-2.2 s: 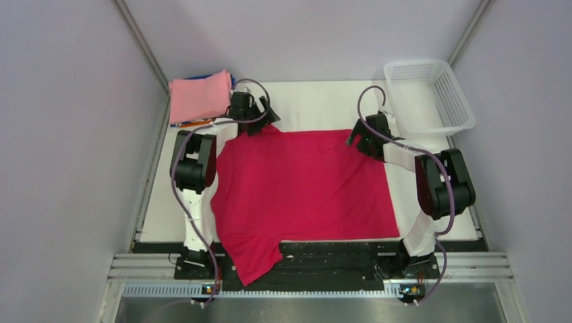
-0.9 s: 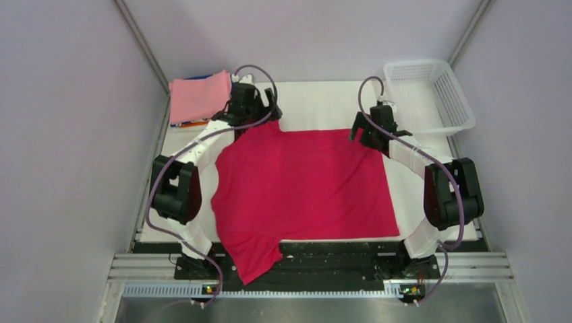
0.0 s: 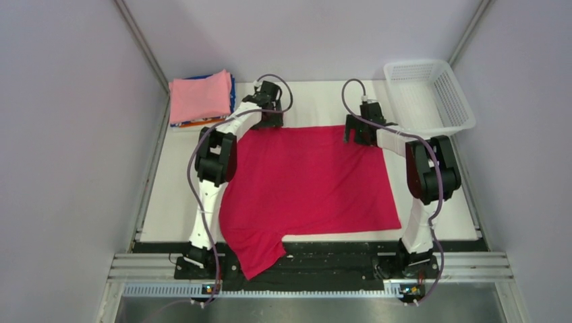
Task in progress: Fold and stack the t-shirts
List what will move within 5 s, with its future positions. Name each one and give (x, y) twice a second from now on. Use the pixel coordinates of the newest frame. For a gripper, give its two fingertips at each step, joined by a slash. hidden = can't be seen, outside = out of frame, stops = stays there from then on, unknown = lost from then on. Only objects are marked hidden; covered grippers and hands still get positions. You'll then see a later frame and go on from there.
red t-shirt: (302, 185) (302, 176) (302, 171) (302, 170) (302, 167) stops
robot's left gripper: (258, 129)/(276, 127) (262, 118)/(281, 113) (261, 106)/(281, 100) (256, 141)/(280, 137) (252, 161)/(275, 157) (251, 158)/(274, 154) (248, 201)/(274, 201) (238, 244)/(257, 244) (250, 245)/(260, 245) (255, 242)/(255, 242) (256, 234)/(256, 234)
robot's right gripper: (347, 140)/(369, 142) (348, 128)/(370, 132) (350, 127)/(372, 132) (347, 150)/(370, 156) (347, 166)/(370, 171) (350, 160)/(373, 166) (372, 160)/(393, 174) (375, 162)/(396, 176) (377, 162)/(398, 176) (382, 183)/(400, 198) (383, 204)/(395, 216)

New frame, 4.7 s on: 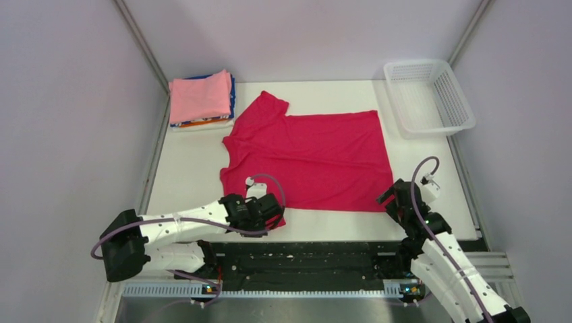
red t-shirt: (301, 163) (301, 163) (301, 164) (300, 165) (301, 165) (302, 158) (301, 150) stops
robot's left gripper: (258, 233)/(258, 233) (258, 233)/(258, 233) (257, 233)/(257, 233) (257, 247)/(257, 247) (267, 227)/(267, 227) (261, 184)/(261, 184) (251, 160)/(251, 160) (255, 138)/(255, 138) (255, 136)/(255, 136) (243, 129)/(260, 129) (255, 165)/(275, 161)
robot's right gripper: (381, 197)/(398, 213) (386, 205)/(394, 214) (389, 207)/(389, 207) (389, 213)/(389, 213) (388, 206)/(388, 206) (383, 180)/(383, 180) (384, 168)/(384, 168) (386, 164)/(386, 164) (386, 159)/(386, 159) (376, 140)/(397, 153) (353, 155)/(374, 165)

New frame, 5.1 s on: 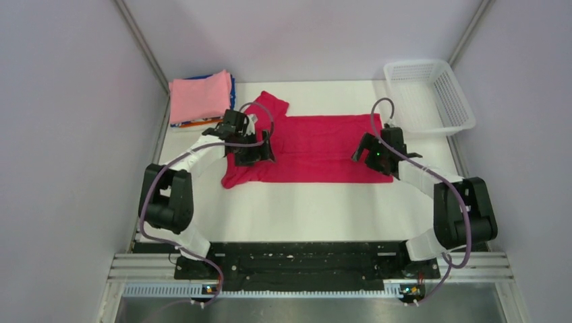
red t-shirt: (300, 146) (300, 146) (302, 146) (302, 146) (302, 146) (302, 146) (302, 146) (300, 151) (298, 174) (298, 189) (298, 191)
robot's left gripper: (254, 165)/(275, 161) (240, 159)/(262, 155) (232, 147)/(254, 143) (248, 172)/(269, 167) (228, 170)/(251, 165) (222, 171)/(245, 164) (247, 147)/(267, 139) (249, 169)/(269, 161) (241, 195)/(260, 183) (238, 217)/(258, 203) (231, 173)/(254, 161)
robot's right gripper: (352, 157)/(373, 167) (354, 160)/(375, 169) (354, 160)/(376, 169) (355, 161)/(377, 169) (357, 160)/(379, 169) (356, 160)/(378, 168) (344, 150)/(366, 154) (336, 165)/(358, 169) (333, 200)/(356, 204) (337, 207)/(361, 214) (336, 183)/(361, 186)

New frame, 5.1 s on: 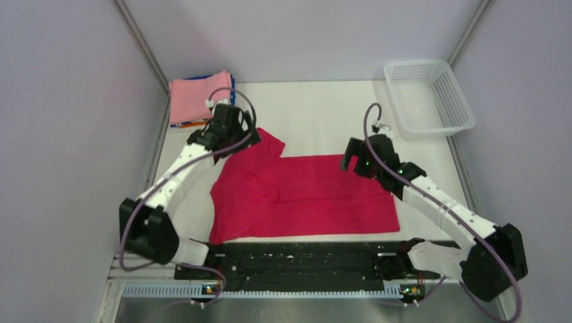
red t-shirt: (298, 192) (298, 192) (298, 192) (298, 193) (298, 194) (299, 196) (302, 198) (305, 202) (308, 205) stops
robot's left gripper: (235, 149)/(258, 139) (252, 124)/(270, 120) (257, 132)/(260, 131) (259, 138)/(259, 138) (261, 142)/(261, 142) (260, 148)/(260, 148) (256, 161)/(256, 161) (248, 174)/(248, 174) (247, 198)/(247, 198) (246, 219)/(246, 219) (232, 228)/(256, 219)
robot's right gripper: (342, 161)/(367, 168) (359, 152)/(383, 161) (369, 151)/(392, 160) (369, 143)/(387, 149) (372, 148)/(384, 152) (379, 152)/(379, 152) (384, 155)/(384, 155) (386, 162)/(386, 162) (385, 161)/(386, 161) (386, 162)/(386, 162) (387, 169)/(409, 181)

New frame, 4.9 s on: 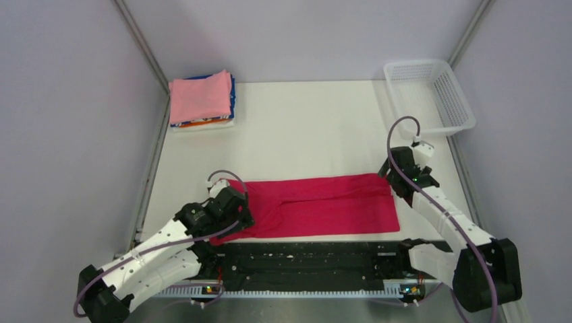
red t-shirt: (307, 208) (307, 202) (308, 191) (310, 161) (304, 161) (304, 161) (304, 161) (304, 163) (304, 168) (305, 160) (304, 151)
robot's left gripper: (233, 230)/(254, 222) (247, 209)/(270, 201) (257, 169)/(276, 156) (309, 104)/(315, 90) (308, 102)/(315, 87) (275, 116)/(292, 106) (258, 212)/(276, 205) (265, 221)/(275, 217) (276, 233)/(276, 233) (285, 211)/(285, 211) (279, 180)/(279, 180)
robot's right gripper: (387, 171)/(408, 182) (337, 171)/(359, 176) (335, 184)/(357, 188) (303, 201)/(323, 198) (293, 204)/(312, 198) (312, 202)/(333, 200) (322, 225)/(335, 225) (320, 226)/(327, 227) (327, 238)/(327, 238) (323, 218)/(323, 218) (324, 179)/(324, 179)

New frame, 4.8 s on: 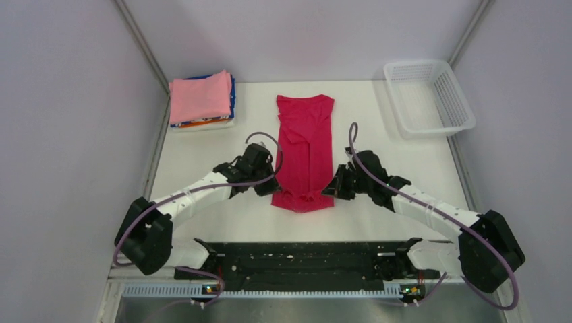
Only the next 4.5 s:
red t-shirt: (304, 153) (304, 145) stops
robot's left gripper: (282, 190)/(282, 190) (280, 159)/(280, 159) (279, 149)/(279, 149) (271, 140)/(287, 131) (256, 162)/(276, 151) (245, 186)/(266, 175) (250, 190)/(270, 179) (269, 185)/(282, 178) (278, 183)/(278, 182) (277, 183)/(277, 183)
robot's right gripper: (322, 193)/(322, 193) (324, 164)/(324, 164) (325, 153)/(325, 153) (320, 139)/(335, 147) (296, 153)/(313, 154) (266, 152)/(282, 150) (282, 138)/(300, 136) (320, 178)/(339, 183) (321, 179)/(333, 185) (327, 185)/(327, 185)

